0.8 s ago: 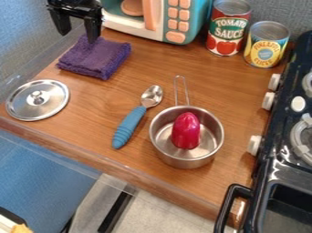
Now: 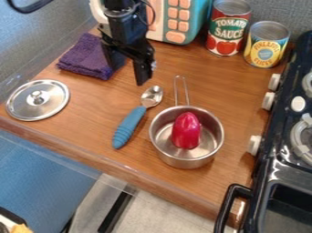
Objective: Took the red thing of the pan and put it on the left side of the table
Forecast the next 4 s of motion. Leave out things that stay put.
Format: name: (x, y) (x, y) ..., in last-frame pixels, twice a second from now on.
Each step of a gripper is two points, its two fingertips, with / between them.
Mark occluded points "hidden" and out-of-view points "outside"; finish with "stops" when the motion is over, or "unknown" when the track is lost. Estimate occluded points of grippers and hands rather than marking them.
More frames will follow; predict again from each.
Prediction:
red toy pepper: (186, 131) (186, 131) (186, 131) (184, 127) (165, 93) (138, 70) (98, 95) (80, 108) (76, 112)
black robot gripper: (115, 69)/(142, 84) (161, 94)/(188, 117) (185, 114)/(207, 139) (177, 118)/(199, 138) (156, 84)/(176, 103) (127, 63)/(146, 80) (85, 87)/(104, 104) (65, 99)/(85, 117) (59, 101)/(81, 121)

